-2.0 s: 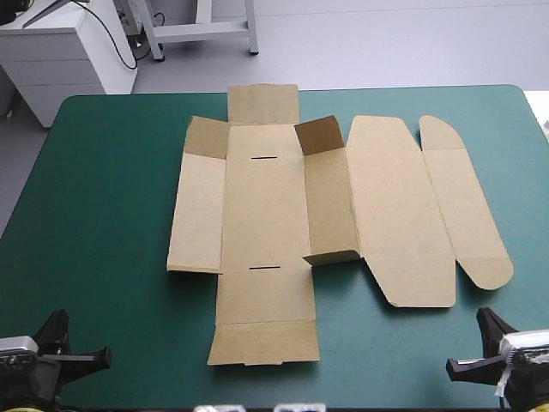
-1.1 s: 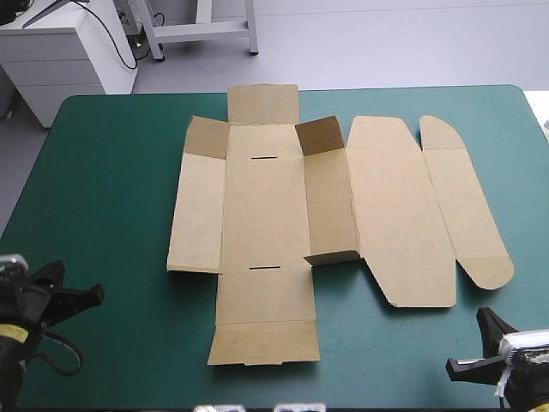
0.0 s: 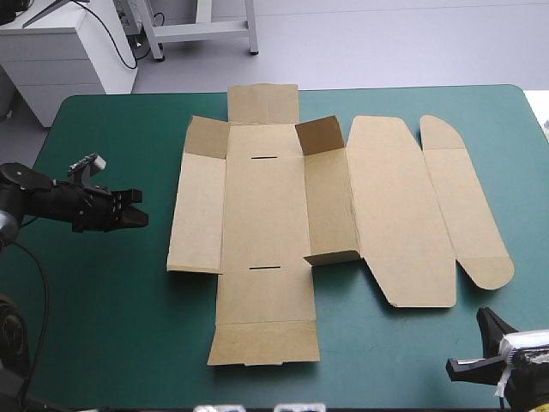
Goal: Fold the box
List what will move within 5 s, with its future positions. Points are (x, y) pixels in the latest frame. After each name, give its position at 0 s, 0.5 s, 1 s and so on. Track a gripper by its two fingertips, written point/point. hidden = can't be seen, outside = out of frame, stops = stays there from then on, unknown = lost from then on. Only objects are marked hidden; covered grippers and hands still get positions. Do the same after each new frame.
brown cardboard box: (324, 216) (324, 216) (324, 216) (324, 216) (325, 216) (328, 215) (325, 210) (307, 222) (289, 234) (277, 244) (278, 249)
left gripper: (142, 196)/(148, 220) (144, 203)/(147, 231) (175, 223)/(148, 239) (203, 222)/(176, 238) (214, 221)/(190, 235) (211, 229)/(201, 234) (212, 208)/(207, 211) (217, 177)/(215, 181) (223, 146)/(222, 151) (231, 127)/(231, 132) (237, 139)/(237, 145)

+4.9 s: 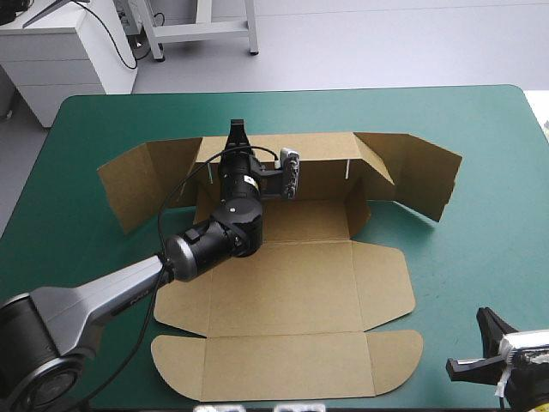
brown cardboard box: (278, 249) (278, 251) (278, 251) (278, 251) (278, 251) (276, 251) (275, 253) (274, 254) (264, 247) (261, 245) (256, 246)
left gripper: (237, 137)/(237, 142) (238, 151)/(238, 156) (238, 151)/(238, 156) (238, 151)/(238, 156) (238, 151)/(238, 156) (236, 151)/(236, 156) (235, 151)/(235, 156) (235, 150)/(235, 155) (224, 139)/(224, 145) stops
right gripper: (448, 368)/(481, 309) (448, 367)/(481, 309) (444, 250)/(478, 215) (409, 147)/(435, 138) (379, 127)/(397, 139) (393, 136)/(405, 153) (394, 157)/(401, 173) (393, 169)/(397, 184) (392, 167)/(397, 182) (385, 159)/(391, 174) (358, 176)/(362, 186)

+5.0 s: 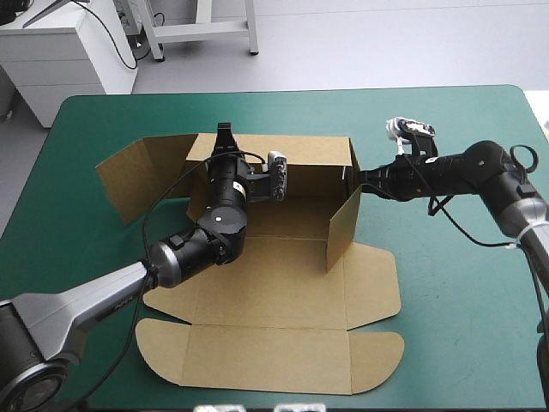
brown cardboard box: (256, 246) (252, 246) (245, 247) (241, 247) (241, 247) (242, 245) (255, 241) (257, 237) (260, 237) stops
right gripper: (356, 178)/(360, 187) (343, 213)/(347, 205) (335, 230)/(335, 222) (329, 244)/(324, 234) (327, 256)/(315, 238) (311, 249)/(307, 227) (311, 228)/(322, 202) (308, 220)/(331, 196) (307, 233)/(325, 210) (334, 241)/(348, 225) (355, 242)/(363, 248)

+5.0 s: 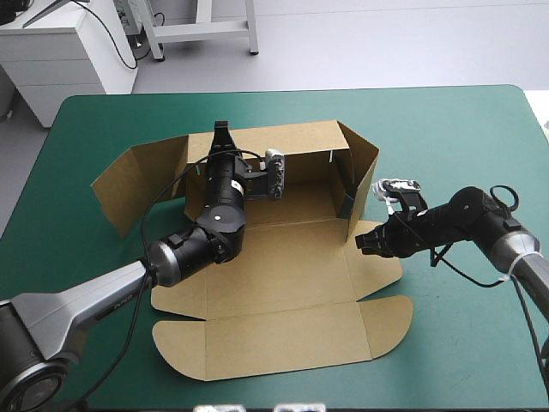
right gripper: (356, 242)/(364, 250) (363, 178)/(375, 184) (371, 106)/(388, 118) (356, 118)/(370, 134) (340, 137)/(355, 152) (344, 161)/(354, 174) (346, 205)/(342, 196) (339, 209)/(335, 195) (331, 210)/(327, 191) (325, 206)/(322, 184) (323, 198)/(323, 172)

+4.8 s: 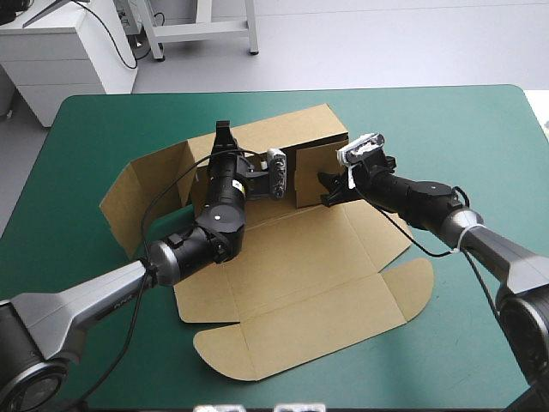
brown cardboard box: (270, 230) (269, 229) (269, 228) (269, 228) (271, 230) (277, 225) (283, 218) (292, 216) (298, 216) (295, 217) (293, 218)
left gripper: (223, 134)/(223, 139) (221, 134)/(221, 139) (223, 134)/(223, 139) (224, 134)/(224, 139) (225, 133)/(225, 139) (232, 133)/(237, 144) (241, 133)/(253, 150) (257, 152)/(271, 168) (250, 171)/(276, 220) (198, 176)/(223, 233) (128, 168)/(133, 176)
right gripper: (323, 201)/(318, 176) (323, 192)/(331, 165) (320, 193)/(318, 169) (318, 192)/(311, 171) (320, 185)/(327, 162) (327, 177)/(337, 157) (335, 168)/(345, 154) (341, 158)/(352, 150) (346, 152)/(356, 148) stops

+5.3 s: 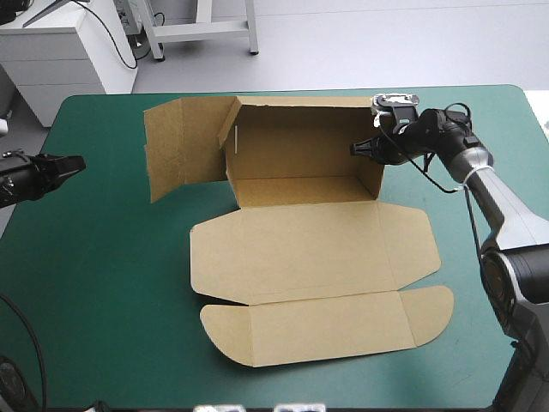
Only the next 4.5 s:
brown cardboard box: (292, 218) (305, 239) (315, 258) (321, 269) (326, 262) (325, 262) (325, 262) (322, 259) (317, 252) (305, 239)
left gripper: (83, 160)/(85, 167) (85, 166)/(86, 172) (85, 167)/(87, 173) (86, 167)/(88, 173) (86, 166)/(88, 173) (87, 165)/(89, 172) (89, 164)/(90, 171) (90, 164)/(92, 171) (92, 167)/(93, 174) (96, 175)/(98, 182)
right gripper: (351, 150)/(361, 149) (379, 167)/(387, 170) (395, 186)/(401, 189) (391, 198)/(397, 200) (384, 192)/(394, 193) (380, 197)/(400, 196) (377, 202)/(406, 200) (378, 200)/(405, 198) (383, 190)/(397, 192) (386, 177)/(392, 180)

